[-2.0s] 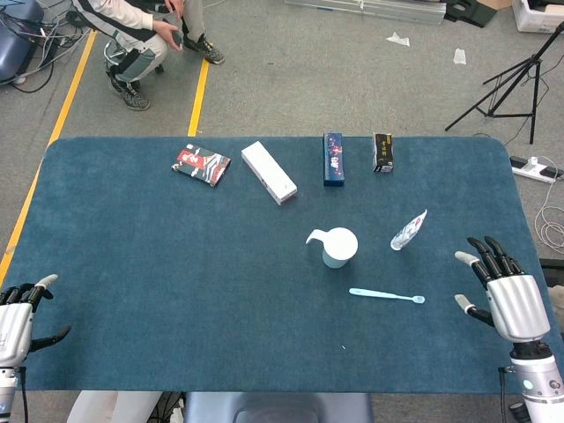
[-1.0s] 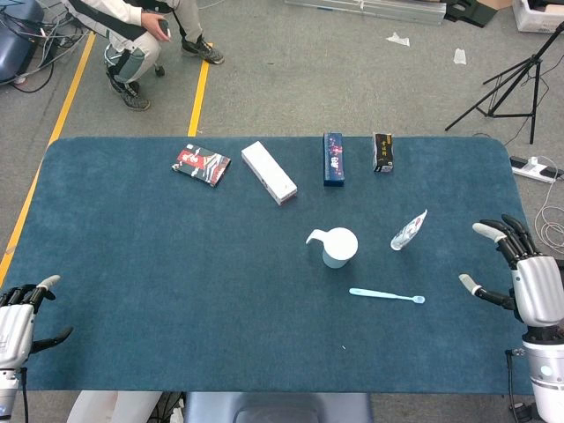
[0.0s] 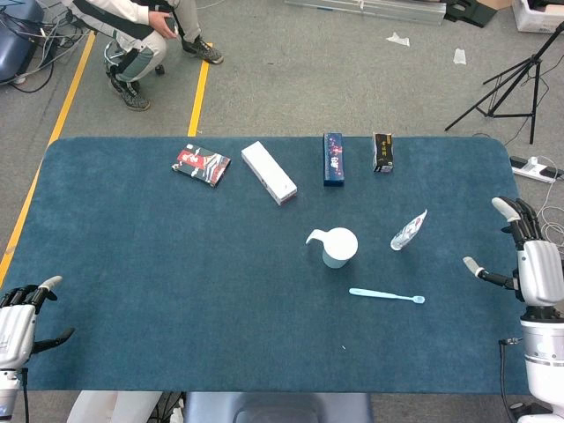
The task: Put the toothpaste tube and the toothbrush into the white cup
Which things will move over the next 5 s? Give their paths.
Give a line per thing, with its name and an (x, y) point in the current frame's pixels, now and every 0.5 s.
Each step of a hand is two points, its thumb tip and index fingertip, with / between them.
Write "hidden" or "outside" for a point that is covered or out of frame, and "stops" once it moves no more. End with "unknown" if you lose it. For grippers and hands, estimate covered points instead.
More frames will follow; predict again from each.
left robot hand: (74, 330)/(61, 278) (74, 330)/(62, 278) (76, 330)/(65, 280) (75, 330)/(63, 279) (75, 330)/(62, 278) (73, 330)/(60, 278) (70, 330)/(58, 279) (70, 330)/(58, 280) (68, 330)/(56, 280) (58, 327)/(44, 279) (61, 317)/(48, 268)
right robot hand: (465, 258)/(493, 200) (471, 246)/(513, 188) (465, 245)/(503, 186) (451, 244)/(471, 181) (450, 237)/(446, 183) (444, 232)/(429, 190) (424, 233)/(408, 197) (419, 234)/(405, 203) (418, 234)/(405, 205) (419, 230)/(403, 204) (427, 228)/(410, 204)

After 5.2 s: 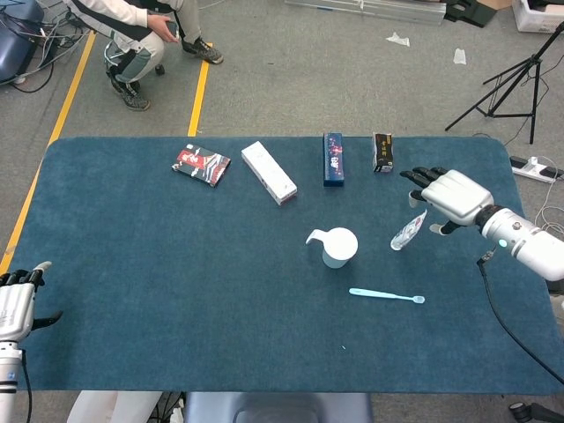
white toothpaste tube: (408, 231) (408, 231) (408, 231) (408, 232) (407, 233) (406, 232) (403, 228) (398, 223) (381, 223) (366, 232) (362, 239)
left robot hand: (62, 313)/(50, 263) (63, 311)/(52, 263) (61, 311)/(50, 263) (58, 312)/(46, 263) (55, 313)/(41, 265) (52, 314)/(38, 266) (52, 313)/(38, 265) (51, 314)/(37, 265) (45, 317)/(30, 268) (36, 323)/(20, 274) (31, 327)/(13, 279)
right robot hand: (431, 227)/(412, 204) (431, 227)/(412, 206) (428, 230)/(412, 212) (423, 229)/(412, 217) (418, 228)/(413, 220) (417, 230)/(415, 222) (417, 228)/(415, 221) (412, 225)/(412, 218) (396, 227)/(397, 219) (380, 237)/(381, 228) (373, 243)/(373, 235)

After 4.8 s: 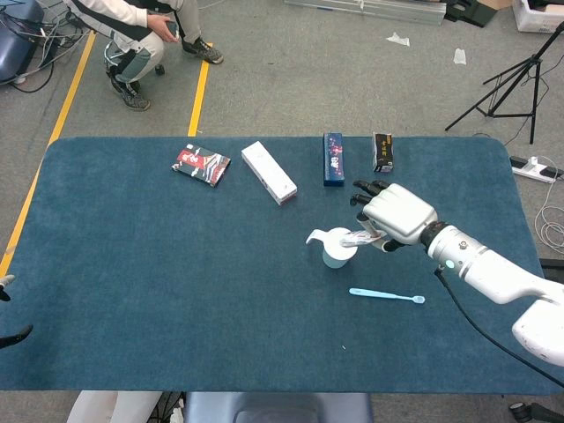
white toothpaste tube: (362, 238) (362, 241) (358, 246) (353, 247) stops
right robot hand: (374, 242)/(374, 234) (371, 245)/(372, 237) (365, 249)/(366, 241) (361, 250)/(361, 242) (359, 250)/(360, 242) (359, 250)/(360, 242) (357, 250)/(358, 243) (356, 251)/(353, 241) (360, 256)/(342, 232) (375, 256)/(351, 222) (404, 254)/(382, 214)

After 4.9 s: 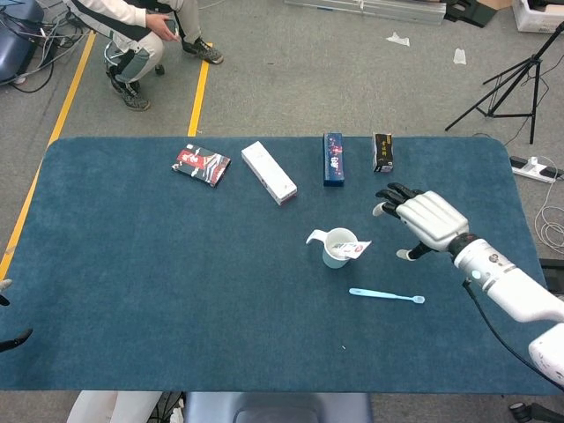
left robot hand: (32, 330)/(11, 281) (36, 329)/(17, 280) (40, 330)/(21, 281) stops
right robot hand: (397, 253)/(375, 213) (428, 260)/(414, 216) (420, 278)/(416, 249) (405, 284)/(404, 264) (394, 293)/(392, 275) (382, 298)/(380, 281) (373, 300)/(370, 285) (368, 299)/(366, 287) (366, 298)/(364, 288) (365, 296)/(365, 288) (368, 291)/(368, 284)

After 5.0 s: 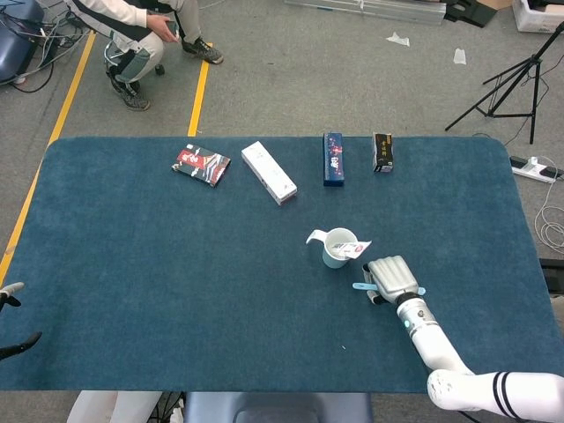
light blue toothbrush: (389, 288) (386, 290) (363, 297) (323, 296) (291, 282) (283, 256) (301, 233) (316, 229) (323, 231) (326, 234) (329, 237)
right robot hand: (368, 291)/(368, 284) (365, 293)/(365, 284) (343, 303)/(342, 293) (303, 304)/(300, 295) (271, 292)/(267, 281) (262, 264)/(258, 253) (280, 236)/(277, 225) (297, 231)/(293, 219) (307, 232)/(304, 220) (312, 235)/(310, 224) (319, 239)/(316, 229)

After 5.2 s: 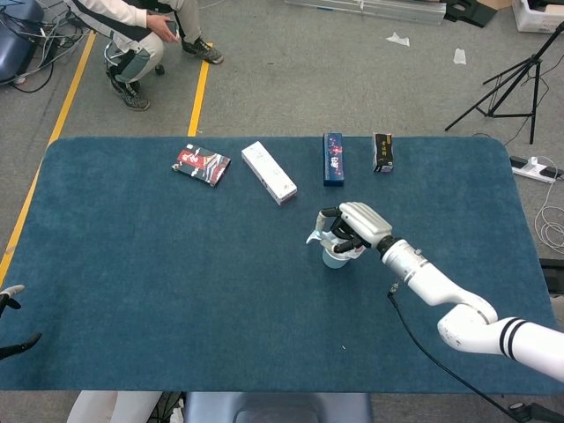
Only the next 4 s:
light blue toothbrush: (330, 239) (334, 240) (336, 240) (332, 247) (333, 257) stops
left robot hand: (41, 334)/(24, 286) (42, 334)/(25, 287) (43, 334)/(26, 287) (45, 335)/(28, 288) (45, 335)/(29, 288) (46, 335)/(31, 288) (48, 331)/(34, 284) (59, 320)/(48, 272) (64, 308)/(52, 261)
right robot hand: (322, 241)/(318, 231) (330, 244)/(326, 233) (336, 244)/(331, 234) (338, 245)/(334, 232) (340, 243)/(337, 228) (353, 235)/(349, 218) (390, 226)/(386, 201) (451, 245)/(443, 199) (476, 270)/(476, 218)

